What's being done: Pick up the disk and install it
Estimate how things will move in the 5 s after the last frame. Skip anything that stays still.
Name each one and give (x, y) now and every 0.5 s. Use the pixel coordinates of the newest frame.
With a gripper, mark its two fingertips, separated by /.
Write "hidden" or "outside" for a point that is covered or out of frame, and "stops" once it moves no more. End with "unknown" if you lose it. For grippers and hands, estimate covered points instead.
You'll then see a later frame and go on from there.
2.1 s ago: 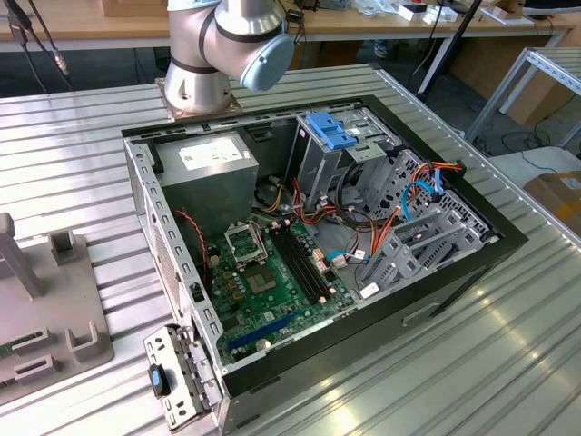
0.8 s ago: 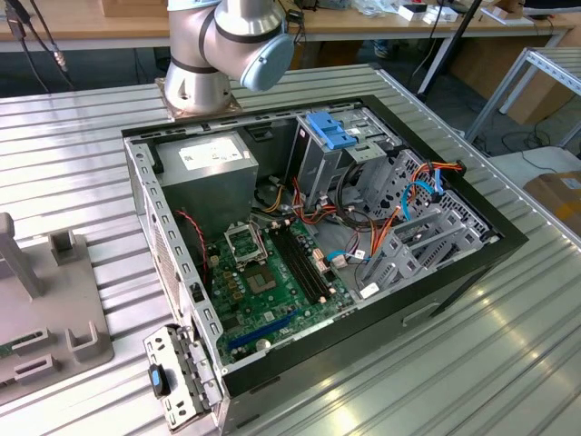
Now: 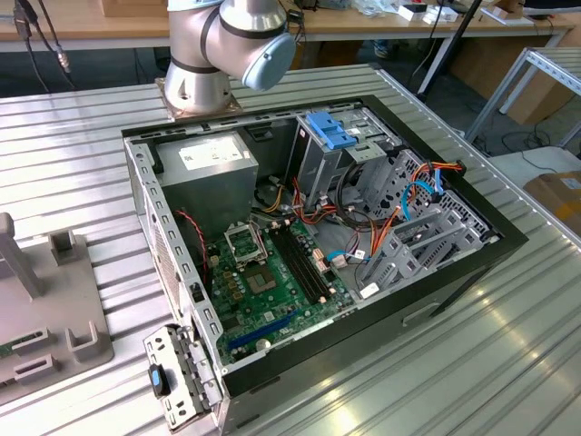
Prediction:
hard disk in blue caddy: hidden hidden hidden (54, 27) (86, 26) (119, 26) (142, 25) (167, 25) (169, 25) (175, 26) (184, 29)

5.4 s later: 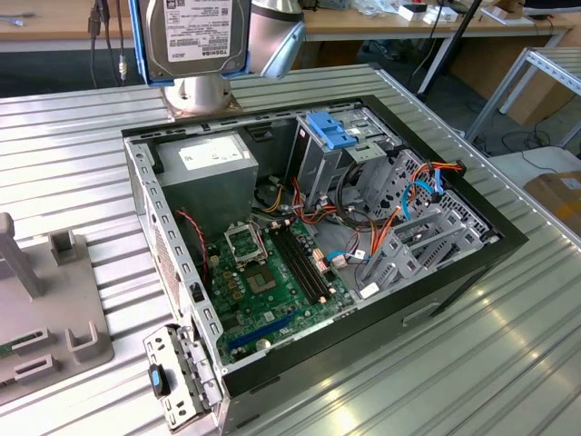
hard disk in blue caddy: (191, 32) (196, 32) (213, 32) (232, 31) (250, 30) (260, 32) (271, 34) (281, 37) (293, 44) (306, 53) (317, 63)
gripper: outside outside outside outside outside outside outside outside outside outside outside/(329, 9)

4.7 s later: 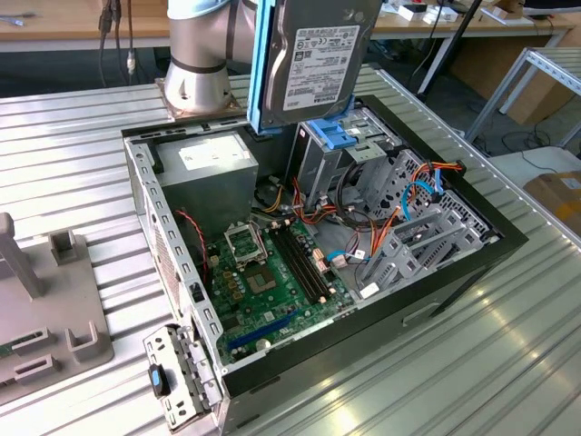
hard disk in blue caddy: (311, 56) (321, 68) (331, 79) (340, 91) (345, 102) (350, 113) (354, 124) (369, 127) (384, 130) (400, 134) (418, 134)
gripper: outside (317, 1)/(338, 18) (319, 21)/(340, 39) (318, 40)/(338, 60) (318, 46)/(337, 65) (319, 57)/(339, 76) (332, 76)/(353, 97) (336, 86)/(356, 108) (353, 94)/(373, 116) (385, 92)/(406, 112) (414, 89)/(435, 107)

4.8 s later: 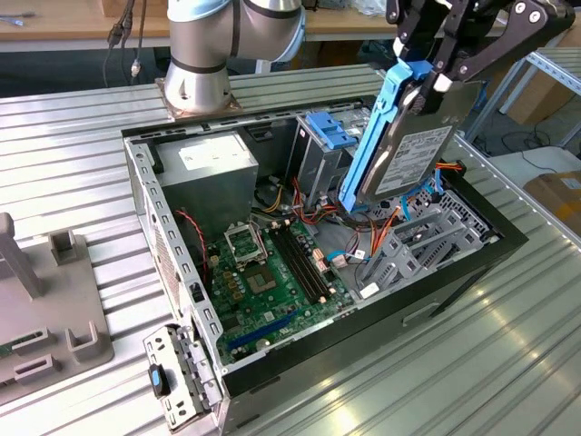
hard disk in blue caddy: (410, 135) (429, 133) (442, 135) (451, 142) (463, 145) (476, 148) (467, 162) (463, 171) (458, 179) (456, 182) (452, 186)
gripper: (404, 90)/(425, 109) (428, 87)/(449, 105) (436, 87)/(457, 105) (453, 98)/(475, 117) (473, 100)/(495, 118) (484, 106)/(506, 123) (478, 120)/(498, 137) (470, 133)/(489, 150) (465, 139)/(484, 156) (463, 143)/(481, 160) (457, 151)/(475, 168)

